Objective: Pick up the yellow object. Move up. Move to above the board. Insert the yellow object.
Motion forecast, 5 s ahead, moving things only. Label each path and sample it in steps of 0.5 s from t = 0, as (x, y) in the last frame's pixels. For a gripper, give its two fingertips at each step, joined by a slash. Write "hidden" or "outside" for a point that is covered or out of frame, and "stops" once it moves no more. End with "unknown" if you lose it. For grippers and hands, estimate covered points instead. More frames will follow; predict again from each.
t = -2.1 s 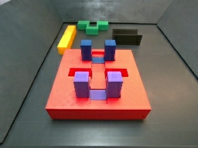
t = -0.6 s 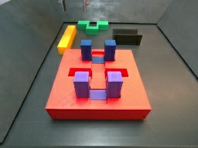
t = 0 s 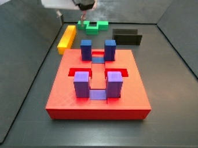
yellow bar: (67, 39) (67, 39) (67, 39) (67, 39) (67, 39) (65, 39) (63, 40) (62, 40) (63, 39) (63, 35) (58, 19)
gripper: (82, 25)/(63, 24) (77, 32)/(59, 31) (77, 34)/(58, 34) (76, 35)/(58, 35) (74, 38)/(57, 37) (73, 39)/(56, 38) (68, 39)/(60, 39) (67, 39)/(59, 39) (67, 38)/(59, 38) (70, 37)/(62, 37) (67, 24)/(59, 23)

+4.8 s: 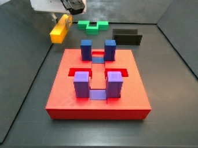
yellow bar: (61, 28) (53, 6) hidden hidden hidden hidden (124, 14) (113, 37) (100, 54) (96, 58) (98, 59)
gripper: (67, 29)/(58, 28) outside outside outside outside outside (127, 0)/(108, 1) (120, 33)/(104, 33) (106, 51)/(90, 51) (104, 53)/(88, 53) (104, 53)/(88, 54)

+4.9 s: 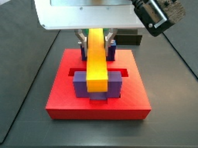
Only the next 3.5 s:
yellow bar: (97, 59) (101, 59) (103, 61) (102, 64) (102, 66) (101, 70) (100, 73) (99, 76)
purple U-shaped block: (97, 86) (100, 85) (101, 84) (101, 84) (101, 84) (100, 85) (99, 85) (99, 86)
gripper: (104, 53)/(88, 54) (106, 53)/(91, 53) (109, 55)/(94, 56) (102, 56)/(88, 56) (107, 57)/(92, 57) (107, 65)/(93, 65) (106, 70)/(92, 70) (105, 71)/(92, 70)

